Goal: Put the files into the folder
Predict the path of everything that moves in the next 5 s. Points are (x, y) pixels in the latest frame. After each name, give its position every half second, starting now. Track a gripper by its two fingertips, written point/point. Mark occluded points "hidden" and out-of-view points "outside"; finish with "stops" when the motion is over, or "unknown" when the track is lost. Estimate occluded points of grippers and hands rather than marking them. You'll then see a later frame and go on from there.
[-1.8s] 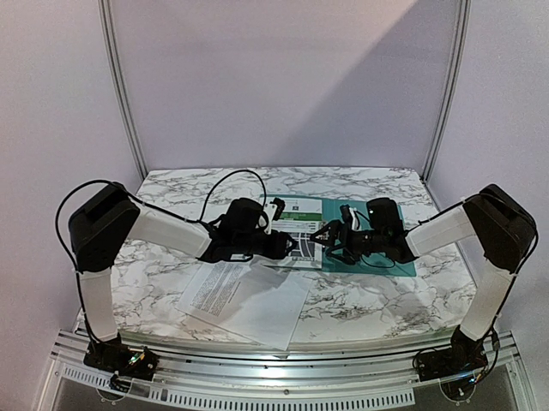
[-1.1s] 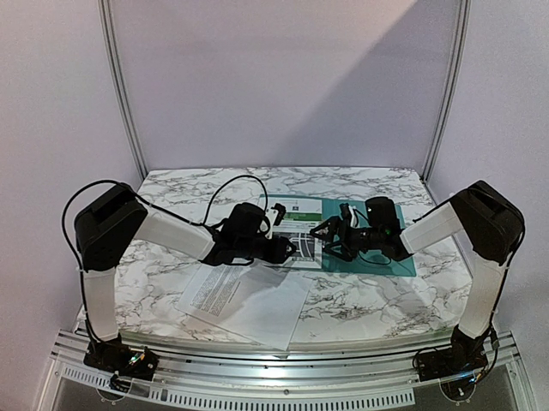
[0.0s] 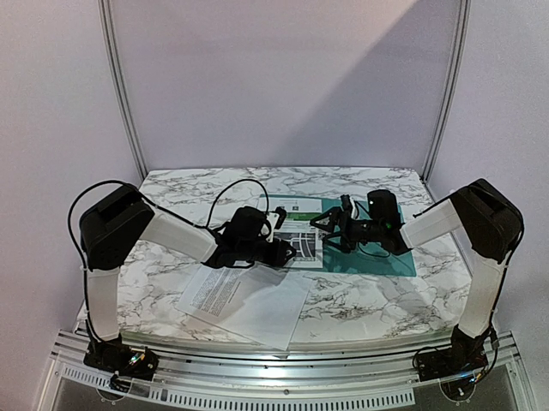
teal folder: (329, 235) (329, 235) (329, 235) (329, 235) (329, 235) (329, 235) (328, 238) (326, 246) (324, 254) stops
green and white map sheet: (288, 231) (288, 231) (288, 231) (288, 231) (288, 231) (288, 231) (287, 234) (283, 242) (279, 249) stops
robot's left gripper: (284, 250)/(295, 253) (284, 249)/(296, 253) (282, 240)/(296, 246) (300, 209)/(314, 218) (317, 211)/(327, 220) (322, 219)/(331, 227) (328, 224)/(329, 225) (322, 232)/(323, 232) (322, 247)/(324, 248) (314, 239)/(328, 248) (320, 210)/(333, 223)
robot's right gripper: (312, 222)/(324, 239) (313, 207)/(324, 224) (312, 192)/(324, 207) (322, 188)/(334, 197) (339, 212)/(359, 218) (343, 219)/(362, 224) stops

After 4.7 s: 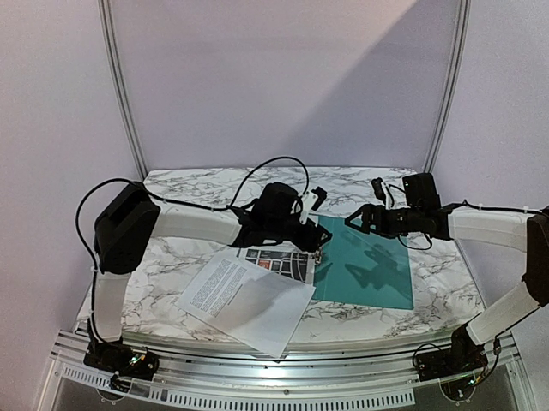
robot's left gripper: (315, 226)/(331, 238) (323, 208)/(333, 220) (315, 223)/(321, 232) (318, 223)/(323, 231) (321, 226)/(325, 231) (322, 230)/(325, 233) (323, 231)/(323, 232) (324, 232)/(324, 233) (322, 232)/(323, 233) (321, 234)/(322, 234) (316, 235)/(316, 235)
robot's right gripper: (346, 222)/(366, 227) (346, 221)/(366, 227) (344, 227)/(361, 233) (342, 230)/(358, 236) (341, 232)/(356, 238) (341, 235)/(356, 241) (341, 237)/(356, 243) (341, 244)/(356, 250) (342, 248)/(357, 253) stops

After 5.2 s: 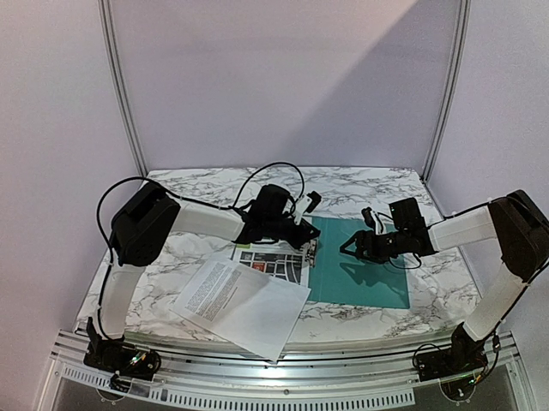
teal folder: (318, 258) (316, 259) (313, 260) (312, 261) (311, 261) (310, 261) (309, 262) (308, 262) stops
white sheet with printed text: (243, 303) (241, 305) (239, 307) (238, 308) (237, 308) (237, 308) stops
green and white map sheet: (273, 253) (270, 254) (267, 255) (266, 255) (266, 256) (265, 256) (264, 256) (263, 255) stops
robot's left gripper: (315, 235)/(315, 235) (314, 236)/(314, 236) (309, 240)/(310, 240) (308, 241)/(308, 242) (306, 243)/(306, 243) (307, 243)/(307, 243) (306, 243)/(306, 243) (304, 245)/(305, 245) (306, 245)/(306, 245) (306, 247)/(307, 247) (304, 248)/(309, 249)

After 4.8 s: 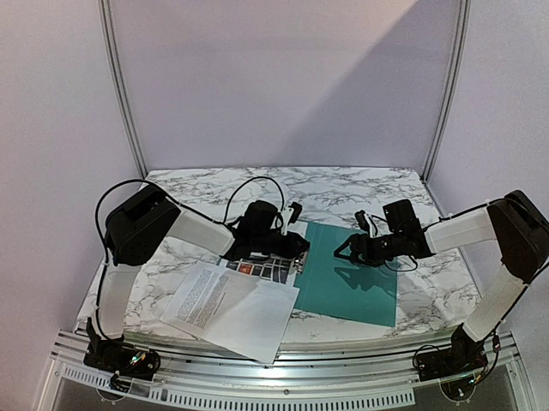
teal folder: (305, 265) (300, 264) (294, 263) (290, 261) stops
green and white map sheet: (261, 257) (256, 257) (250, 258) (245, 258) stops
robot's left gripper: (305, 248)/(307, 249) (303, 248)/(311, 250) (293, 247)/(303, 250) (281, 241)/(297, 245) (281, 230)/(297, 235) (260, 202)/(282, 209) (209, 191)/(240, 194) (177, 207)/(208, 205) (183, 244)/(204, 244) (189, 283)/(205, 284) (194, 297)/(208, 299)
robot's right gripper: (335, 254)/(350, 259) (333, 248)/(348, 253) (328, 250)/(344, 255) (320, 255)/(336, 258) (319, 257)/(335, 261) (316, 260)/(332, 263) (313, 258)/(333, 262) (310, 256)/(329, 260) (305, 259)/(321, 263) (293, 270)/(307, 273) (284, 280)/(298, 282)

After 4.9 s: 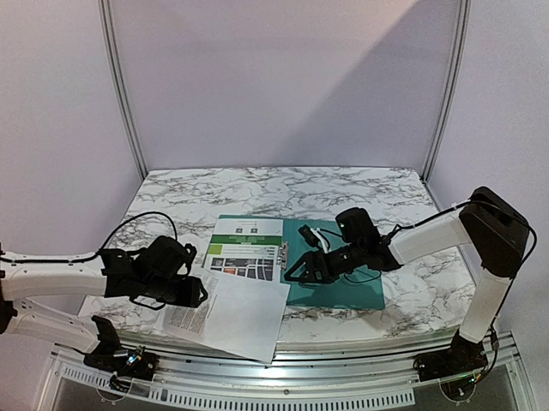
white sheet with printed text: (226, 310) (226, 310) (227, 312) (227, 313) (228, 313) (228, 308) (233, 290) (247, 263) (261, 237) (274, 207) (279, 177)
robot's left gripper: (193, 295)/(207, 296) (195, 300)/(209, 302) (197, 300)/(210, 301) (199, 299)/(211, 301) (199, 298)/(213, 300) (189, 288)/(221, 292) (184, 260)/(215, 262) (193, 243)/(223, 244) (220, 234)/(245, 231) (236, 235)/(255, 228) (245, 232)/(255, 222)
robot's right gripper: (286, 278)/(299, 281) (276, 284)/(289, 287) (274, 287)/(282, 290) (274, 295)/(279, 296) (277, 297)/(277, 297) (277, 292)/(277, 292) (277, 272)/(277, 272) (285, 247)/(285, 247) (299, 230)/(299, 230) (294, 193)/(295, 193) (293, 169)/(293, 169)

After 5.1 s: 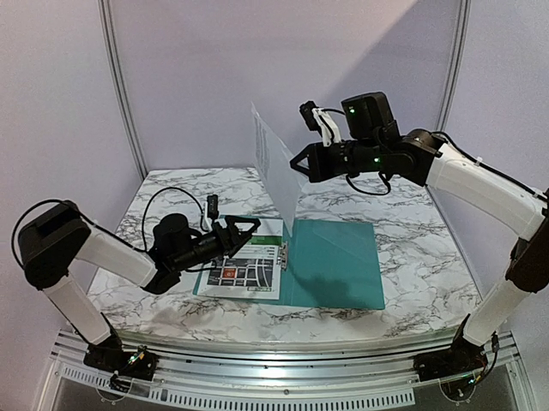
white sheet with printed text: (279, 170) (281, 168) (282, 168) (282, 171) (282, 170) (276, 174) (291, 189) (299, 206) (313, 230) (326, 254) (331, 270)
robot's left gripper: (250, 233)/(259, 222) (270, 229)/(273, 214) (273, 226)/(275, 210) (271, 227)/(271, 209) (268, 218)/(268, 200) (271, 211)/(269, 193) (269, 199)/(267, 184) (274, 209)/(274, 202) (279, 214)/(279, 210) (287, 204)/(293, 200) (279, 213)/(289, 212)
robot's right gripper: (292, 165)/(293, 165) (292, 166)/(292, 165) (296, 160)/(296, 160) (296, 164)/(297, 164) (292, 161)/(293, 161) (287, 168)/(287, 168) (311, 184)/(312, 184) (313, 193)/(313, 193) (329, 213)/(329, 213) (364, 257)/(364, 257) (379, 283)/(379, 283)

